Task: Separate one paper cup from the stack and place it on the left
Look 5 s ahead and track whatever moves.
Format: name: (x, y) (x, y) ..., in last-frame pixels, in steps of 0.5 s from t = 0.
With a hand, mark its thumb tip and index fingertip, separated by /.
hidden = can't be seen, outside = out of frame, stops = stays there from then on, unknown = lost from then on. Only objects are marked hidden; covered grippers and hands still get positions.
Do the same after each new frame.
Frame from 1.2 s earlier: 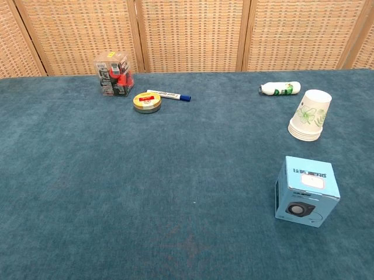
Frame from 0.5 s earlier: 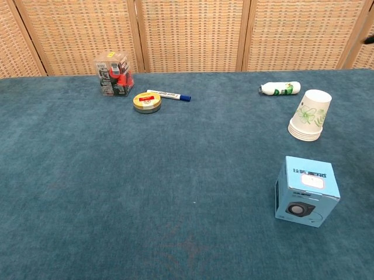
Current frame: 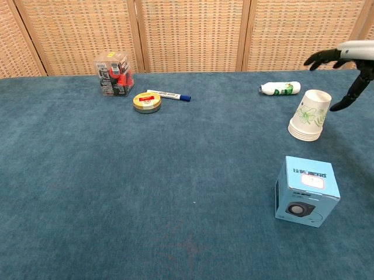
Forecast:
green-patterned paper cup: (310, 114) (310, 114) (303, 105) (259, 77) (217, 67) (204, 70) (205, 71) (205, 73) (206, 73) (233, 64) (270, 72)
blue-patterned paper cup: (309, 118) (309, 118) (300, 110) (255, 81) (211, 71) (198, 73) (199, 75) (199, 76) (200, 76) (174, 77) (133, 84)
left robot hand: outside outside outside outside (135, 87)/(143, 38) (168, 88)/(170, 60) (172, 81)/(174, 60) (174, 75)/(177, 60) (175, 72)/(177, 59) (149, 72)/(152, 59) (111, 75)/(115, 63)
right robot hand: (331, 110)/(310, 69) (314, 118)/(297, 94) (304, 106)/(297, 88) (264, 70)/(260, 55) (220, 54)/(223, 42) (206, 55)/(216, 43) (207, 56)/(217, 44) (209, 58)/(218, 47) (211, 59)/(219, 49) (237, 50)/(242, 41) (273, 64)/(273, 51)

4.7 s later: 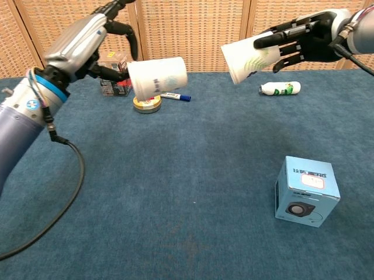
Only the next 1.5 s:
green-patterned paper cup: (250, 57) (283, 81) (299, 105) (306, 117)
blue-patterned paper cup: (157, 78) (117, 87) (87, 117) (82, 130)
left robot hand: (132, 73)/(136, 59) (97, 76)/(100, 66) (72, 107)/(98, 80) (34, 99)/(62, 42)
right robot hand: (254, 44)/(257, 36) (286, 76)/(283, 61) (315, 103)/(297, 64) (355, 94)/(340, 45)

